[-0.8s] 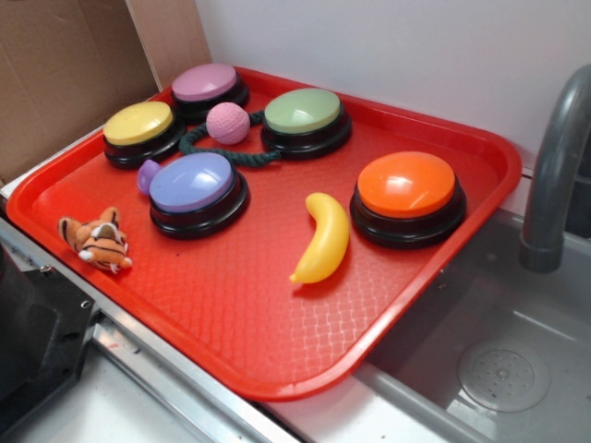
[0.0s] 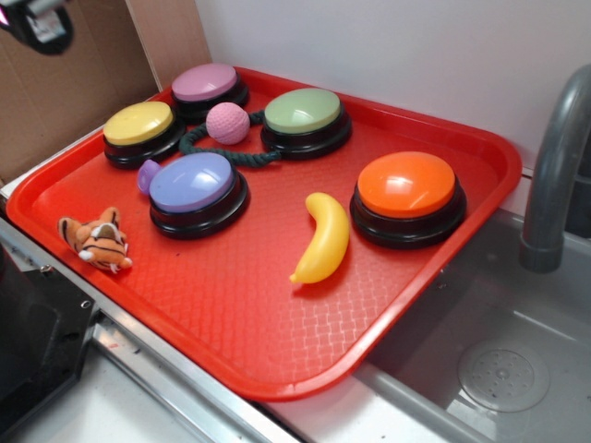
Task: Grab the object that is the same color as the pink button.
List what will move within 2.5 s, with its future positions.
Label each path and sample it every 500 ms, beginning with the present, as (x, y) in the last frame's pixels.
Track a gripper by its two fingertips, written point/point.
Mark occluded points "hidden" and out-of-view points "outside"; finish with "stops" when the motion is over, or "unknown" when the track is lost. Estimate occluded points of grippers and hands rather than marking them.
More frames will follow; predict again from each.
pink textured ball: (228, 123) (228, 123) (228, 123) (228, 123) (229, 123) (213, 120)
robot's right gripper: (30, 27)/(65, 42) (107, 49)/(136, 75) (171, 79)/(195, 109) (202, 99)/(224, 130) (216, 105)/(234, 131) (220, 114)/(233, 132)

